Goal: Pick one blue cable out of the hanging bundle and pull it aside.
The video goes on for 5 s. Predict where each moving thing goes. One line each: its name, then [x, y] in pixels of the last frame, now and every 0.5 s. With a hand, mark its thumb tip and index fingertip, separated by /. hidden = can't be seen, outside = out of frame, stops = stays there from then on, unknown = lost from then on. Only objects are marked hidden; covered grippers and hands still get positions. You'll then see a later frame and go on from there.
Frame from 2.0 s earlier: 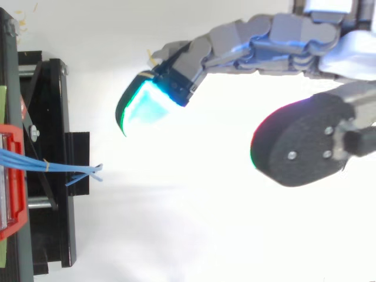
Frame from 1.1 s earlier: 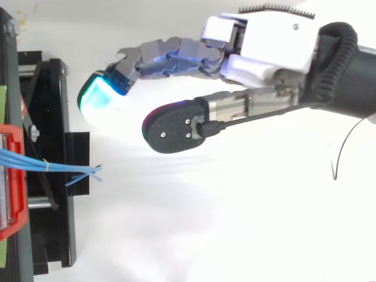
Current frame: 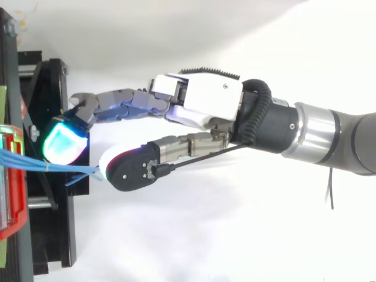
blue cable: [50, 166] [51, 169] [52, 171] [52, 172] [52, 173] [53, 173] [54, 174] [57, 173] [61, 166] [70, 159] [67, 158]
blue cable: [50, 165] [50, 167] [51, 169] [51, 171] [51, 171] [52, 171] [52, 172] [55, 172] [58, 165] [66, 157] [63, 155]
blue cable: [49, 169] [49, 171] [49, 173] [49, 175] [50, 175] [51, 175] [51, 176] [54, 176] [57, 169] [64, 162] [61, 160]
robot hand: [102, 170]/[56, 161] [102, 183]/[62, 173] [102, 196]/[68, 185] [92, 197]/[65, 189] [84, 199]/[63, 193] [78, 205]/[68, 194] [73, 201]/[62, 195] [71, 194]/[62, 191] [83, 194]/[70, 183] [72, 167]/[77, 178] [75, 177]/[75, 176]

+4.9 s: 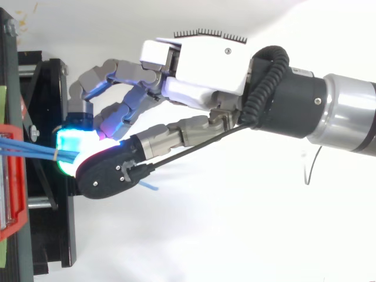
blue cable: [68, 156] [63, 162] [61, 167] [61, 170] [61, 171] [64, 167] stops
blue cable: [65, 154] [59, 160] [58, 164] [58, 167] [58, 166] [60, 163] [61, 165] [58, 169] [53, 171] [52, 173] [52, 175]
blue cable: [62, 159] [58, 165] [56, 169] [56, 173] [56, 174] [59, 173] [59, 172] [56, 172] [51, 177] [48, 183] [48, 184]
robot hand: [75, 175]/[75, 175] [72, 183]/[71, 181] [66, 191]/[63, 184] [65, 198]/[62, 185] [70, 207]/[62, 186] [63, 193]/[63, 185] [58, 186]/[65, 184] [66, 197]/[66, 183] [75, 209]/[65, 184] [65, 194]/[65, 183] [71, 200]/[62, 183]

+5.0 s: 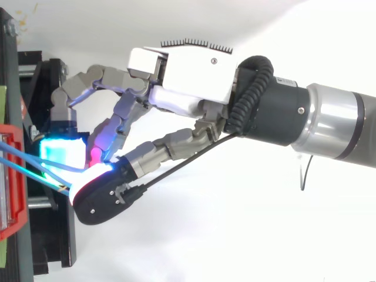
blue cable: [62, 166] [63, 165] [65, 163] [67, 166] [69, 167] [72, 167] [74, 166] [74, 169] [74, 172] [80, 174] [82, 171]
blue cable: [52, 175] [53, 172] [55, 170] [56, 170] [58, 170] [58, 167] [59, 164] [59, 167] [59, 169] [63, 170] [66, 168]
blue cable: [48, 184] [50, 182] [52, 181] [53, 182] [53, 183] [52, 184] [51, 185] [51, 186] [52, 186] [47, 195] [45, 200]
robot hand: [71, 200]/[62, 183] [68, 187]/[64, 181] [64, 175]/[66, 179] [69, 181]/[72, 184] [78, 187]/[81, 187] [101, 188]/[100, 186] [124, 189]/[120, 185] [125, 196]/[120, 191] [126, 202]/[119, 197] [147, 202]/[136, 196] [157, 196]/[144, 189]

